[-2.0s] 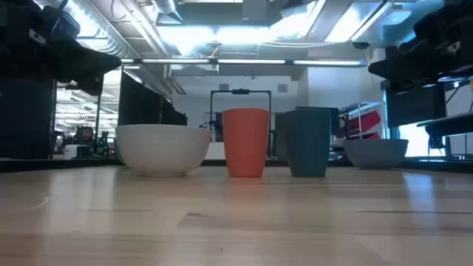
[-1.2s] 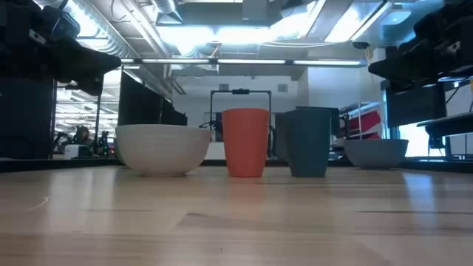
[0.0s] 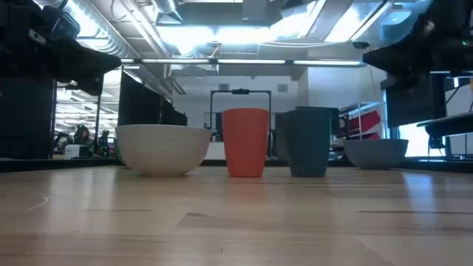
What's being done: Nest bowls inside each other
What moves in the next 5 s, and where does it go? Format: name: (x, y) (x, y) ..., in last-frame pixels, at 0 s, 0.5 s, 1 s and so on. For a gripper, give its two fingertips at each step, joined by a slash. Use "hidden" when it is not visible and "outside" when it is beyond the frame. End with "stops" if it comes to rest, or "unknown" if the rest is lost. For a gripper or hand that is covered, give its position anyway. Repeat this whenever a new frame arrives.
orange cup: (245, 143) (245, 143) (245, 143) (249, 140) (252, 138) (255, 135) (289, 49) (306, 68) (318, 105) (329, 121) (333, 123)
dark teal cup: (307, 143) (307, 143) (307, 143) (307, 143) (307, 143) (307, 143) (307, 143) (307, 143) (318, 142) (329, 142) (333, 143)
robot's left gripper: (119, 63)/(119, 63) (119, 60)/(119, 60) (119, 51)/(119, 51) (119, 52)/(119, 52) (119, 52)/(119, 52) (119, 51)/(119, 51) (119, 51)/(119, 51) (122, 54)/(122, 54) stops
robot's right gripper: (362, 57)/(362, 58) (304, 17)/(304, 17) (278, 50)/(278, 53) (253, 95)/(255, 99) (251, 122)/(253, 124) (256, 118)/(256, 118) (290, 47)/(290, 47) (304, 69)/(304, 69) (312, 99)/(312, 99) (328, 109)/(328, 109) (330, 107)/(329, 108)

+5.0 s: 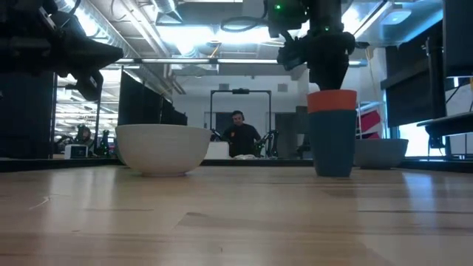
large pink bowl: hidden hidden hidden hidden hidden hidden hidden hidden (38, 23) (118, 23) (175, 45)
robot's left gripper: (122, 54)/(122, 54) (122, 41)/(122, 41) (89, 10)/outside outside outside outside outside outside (73, 43)/(73, 42) (164, 41)/(164, 40) (203, 56)/(203, 56)
robot's right gripper: (330, 107)/(329, 108) (292, 56)/(293, 63) (313, 27)/(310, 37) (350, 37)/(347, 46) (345, 33)/(342, 44) (348, 30)/(344, 41) (349, 30)/(345, 41) (348, 31)/(344, 42) (329, 49)/(325, 59) (311, 41)/(309, 52) (313, 46)/(311, 57)

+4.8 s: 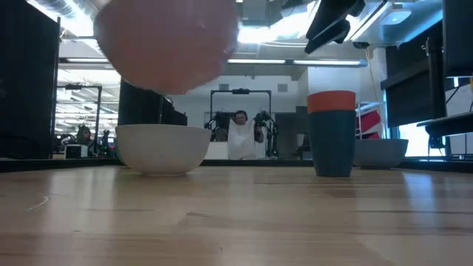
large pink bowl: (167, 35) (188, 58) (209, 81) (218, 103) (224, 123) (226, 132) (232, 140) stops
white bowl: (163, 150) (163, 150) (163, 150) (160, 150) (154, 150) (143, 151) stops
robot's left gripper: (191, 53)/(191, 53) (222, 70)/(222, 69) (242, 101)/(242, 101) (246, 121)/(246, 121) (242, 134)/(242, 134) (239, 140)/(238, 140) (239, 145)/(238, 145) (233, 133)/(231, 132) (199, 92)/(197, 90) (169, 39)/(167, 36) (153, 19)/(151, 16)
robot's right gripper: (309, 41)/(308, 52) (315, 49)/(313, 59) (317, 51)/(315, 61) (317, 51)/(315, 60) (316, 51)/(314, 60) (315, 51)/(314, 60) (315, 51)/(314, 60) (315, 52)/(314, 62) (315, 54)/(314, 62) (373, 40)/(359, 55) outside

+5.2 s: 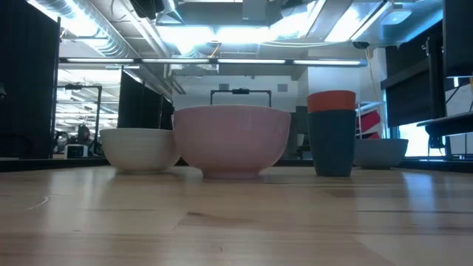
beige bowl: hidden hidden hidden (315, 12) (217, 82) (229, 123) hidden hidden hidden hidden hidden
robot's left gripper: (153, 20)/(151, 16) (153, 20)/(151, 16) (153, 20)/(151, 17) (152, 21)/(150, 17) (141, 25)/(138, 22) (140, 24)/(137, 22) (139, 27)/(137, 24) (158, 98)/(155, 98) (161, 129)/(159, 129) (161, 138)/(158, 138) (158, 148)/(158, 148)
robot's right gripper: outside outside outside (306, 29)/(306, 29) (236, 84)/(236, 84) (244, 119)/(244, 119) (248, 96)/(251, 104) (263, 37)/(265, 50) (273, 42)/(273, 54) (276, 51)/(275, 63) (282, 49)/(281, 61)

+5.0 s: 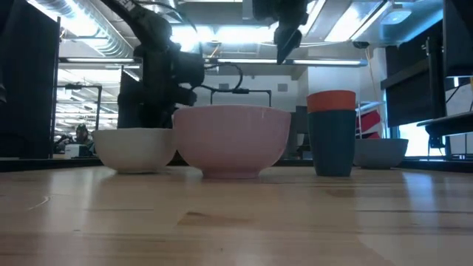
white bowl: (135, 150) (163, 73) (225, 80) (224, 109) hidden hidden hidden hidden hidden hidden hidden
blue-gray bowl: (375, 154) (375, 154) (375, 154) (375, 154) (375, 154) (375, 154) (375, 154) (375, 154) (331, 112) (286, 71) (248, 54)
robot's left gripper: (158, 148)/(158, 148) (193, 70)/(193, 70) (246, 88)/(246, 88) (247, 118)/(247, 118) (247, 120)/(243, 118) (215, 64)/(212, 60) (178, 17)/(176, 12) (167, 13)/(166, 10) (168, 13)/(166, 9) (167, 14)/(166, 11) (165, 26)/(165, 23)
robot's right gripper: (282, 49)/(281, 61) (316, 10)/(316, 23) (375, 19)/(372, 34) (382, 15)/(379, 30) (369, 15)/(366, 29) (330, 69)/(338, 70) (342, 113)/(352, 111) (356, 140)/(367, 138) (369, 154)/(370, 154) (300, 74)/(300, 74) (244, 45)/(244, 45)

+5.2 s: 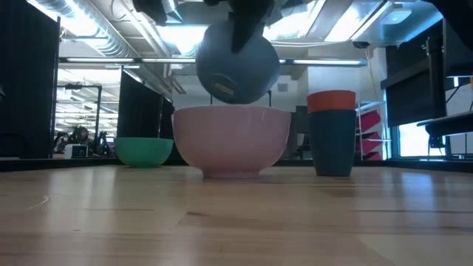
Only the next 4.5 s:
blue-gray bowl: (237, 63) (236, 94) (231, 100) (227, 109) (227, 112) stops
green bowl: (143, 152) (143, 152) (143, 152) (143, 152) (143, 152) (143, 152) (163, 105) (192, 70) (221, 75) (233, 89)
robot's left gripper: (164, 27)/(165, 23) (163, 28)/(164, 23) (161, 31)/(162, 27) (152, 64)/(155, 62) (144, 126)/(145, 126) (145, 143)/(145, 144) (160, 121)/(160, 121) (183, 31)/(183, 31) (208, 65)/(208, 65) (220, 80)/(220, 80)
robot's right gripper: (244, 58)/(244, 58) (244, 97)/(244, 97) (246, 67)/(244, 72) outside outside outside outside (413, 15)/(408, 34) (448, 24)/(436, 44) (448, 25)/(435, 44)

